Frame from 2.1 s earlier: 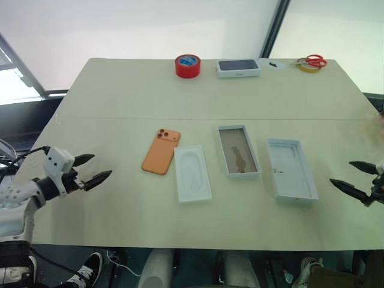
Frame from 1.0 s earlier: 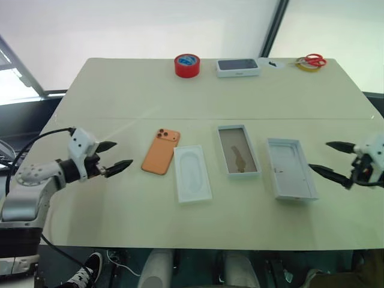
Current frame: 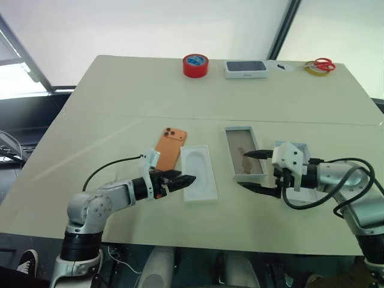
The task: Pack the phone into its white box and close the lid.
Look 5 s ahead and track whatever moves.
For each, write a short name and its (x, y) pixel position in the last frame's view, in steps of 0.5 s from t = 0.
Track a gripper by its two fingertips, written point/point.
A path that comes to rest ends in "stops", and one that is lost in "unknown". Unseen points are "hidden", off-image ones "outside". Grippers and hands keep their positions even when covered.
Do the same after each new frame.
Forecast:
orange phone: (169, 151) (168, 150) (167, 150) (167, 150) (168, 150) (168, 150) (169, 150) (168, 150) (163, 151) stops
white insert tray: (199, 173) (199, 174) (200, 173) (199, 154) (204, 152) (209, 149) (214, 148) (215, 151) (211, 152) (208, 152) (205, 154)
white box base with brown interior: (245, 153) (245, 153) (244, 152) (248, 152) (236, 153) (223, 154) (212, 154) (212, 154) (209, 154) (207, 153) (205, 156)
white box lid with orange phone picture: (298, 173) (297, 173) (296, 172) (296, 172) (296, 172) (296, 172) (296, 172) (296, 171) (292, 169) stops
left gripper: (182, 172)/(196, 178) (188, 174)/(189, 174) (188, 170)/(190, 170) (186, 154)/(188, 153) (192, 151)/(194, 151) (197, 149)/(200, 149) (202, 148)/(205, 147) (199, 149)/(204, 148) (173, 138)/(185, 147) (154, 138)/(166, 154) (154, 138)/(166, 154)
right gripper: (243, 155)/(237, 182) (240, 152)/(234, 180) (235, 160)/(230, 183) (241, 173)/(239, 177) (241, 164)/(237, 175) (241, 155)/(235, 174) (242, 148)/(234, 172) (242, 146)/(233, 168) (227, 134)/(223, 142) (209, 148)/(208, 150) (198, 168)/(198, 170)

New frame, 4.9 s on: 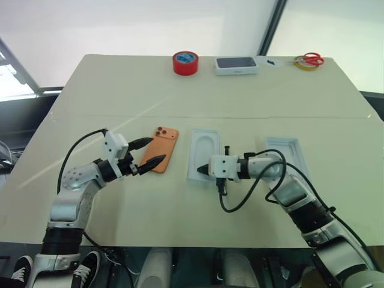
orange phone: (160, 149) (160, 149) (158, 149) (156, 150) (158, 150) (161, 151) (162, 148) (160, 148) (159, 147) (154, 140) (160, 136)
white insert tray: (204, 154) (207, 155) (216, 155) stops
white box base with brown interior: (204, 155) (207, 156) (216, 157) stops
white box lid with orange phone picture: (289, 167) (289, 167) (287, 167) (285, 166) (284, 166) (284, 167) (283, 167) (281, 166) (282, 166) (285, 167) (285, 167)
left gripper: (154, 139)/(166, 155) (155, 135)/(167, 152) (149, 135)/(163, 148) (141, 147)/(148, 148) (146, 151)/(151, 149) (154, 153)/(159, 151) (164, 149)/(169, 147) (163, 151)/(167, 149) (160, 154)/(162, 152) (156, 148)/(158, 145) (162, 145)/(165, 142)
right gripper: (197, 169)/(197, 170) (203, 165)/(203, 167) (214, 160)/(214, 161) (179, 152)/(179, 154) (174, 150)/(174, 153) (174, 150)/(174, 152) (174, 151)/(174, 154) (172, 152)/(172, 154) (174, 153)/(174, 158) (186, 159)/(186, 176) (209, 173)/(211, 189)

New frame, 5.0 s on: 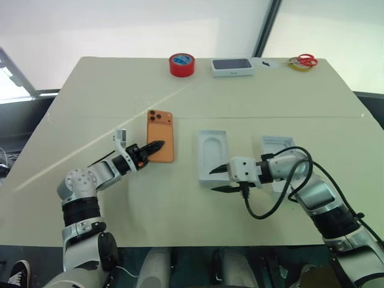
orange phone: (160, 136) (165, 133) (172, 122) (173, 121) (179, 136) (187, 145) (192, 148) (192, 148) (223, 157) (241, 164) (252, 167)
white insert tray: (214, 155) (214, 154) (197, 140) (192, 146) (192, 148) (192, 148) (192, 148) (192, 148) (223, 158) (241, 164) (252, 168)
white box base with brown interior: (214, 157) (214, 155) (197, 141) (192, 147) (192, 149) (192, 149) (192, 149) (192, 149) (223, 159) (242, 165) (253, 169)
white box lid with orange phone picture: (285, 167) (287, 167) (288, 167) (289, 167) (289, 167) (289, 167) (289, 167) (289, 167) (296, 170) (298, 170) (300, 170)
left gripper: (162, 145)/(165, 142) (167, 142)/(170, 139) (174, 131)/(176, 128) (175, 130)/(178, 127) (180, 144)/(183, 140) (185, 147)/(189, 143) (176, 148)/(180, 145) (163, 145)/(165, 146) (204, 158)/(206, 159) (222, 163)/(224, 163) (225, 162)/(228, 164)
right gripper: (209, 173)/(211, 189) (214, 181)/(214, 184) (194, 166)/(193, 169) (187, 159)/(186, 176) (205, 140)/(201, 166) (220, 136)/(215, 160) (218, 136)/(212, 160) (215, 143)/(214, 145) (239, 158)/(238, 160) (258, 165)/(258, 167) (271, 168)/(270, 172)

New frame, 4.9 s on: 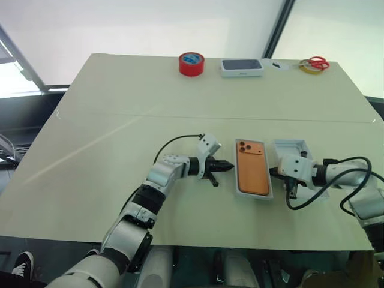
orange phone: (253, 167) (250, 167) (250, 167) (250, 167) (250, 167) (246, 166) (245, 165) (246, 165) (249, 166) (249, 166) hidden
white insert tray: (253, 168) (250, 168) (250, 168) (250, 168) (250, 168) (247, 166) (245, 166) (246, 166) (249, 167) (249, 167) hidden
white box base with brown interior: (253, 169) (251, 169) (251, 169) (251, 169) (251, 169) (247, 168) (246, 167) (247, 167) (249, 168) stops
white box lid with orange phone picture: (299, 170) (305, 169) (306, 168) (307, 168) (303, 168) (285, 126) (237, 126) (214, 152) (230, 157) (245, 164) (250, 165)
left gripper: (233, 166)/(235, 166) (193, 147)/(199, 155) (172, 148)/(176, 169) (169, 153)/(171, 179) (170, 152)/(171, 178) (178, 149)/(179, 159) (188, 144)/(189, 146) (201, 149)/(203, 150) (219, 162)/(220, 163) (235, 161)/(237, 162) (231, 162)/(233, 163)
right gripper: (269, 170)/(269, 172) (278, 163)/(275, 170) (285, 169)/(281, 172) (284, 173)/(280, 174) (286, 176)/(283, 176) (270, 138)/(268, 136) (229, 137)/(227, 135) (214, 160)/(212, 158) (240, 155)/(238, 153) (267, 153)/(265, 150) (266, 153)/(265, 150)

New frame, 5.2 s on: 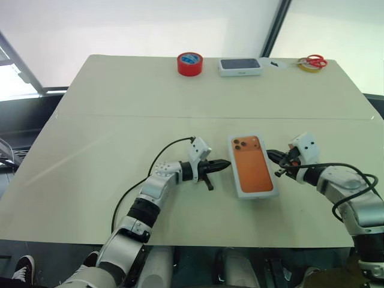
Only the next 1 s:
left gripper: (229, 162)/(231, 163) (233, 159)/(235, 160) (228, 146)/(229, 147)

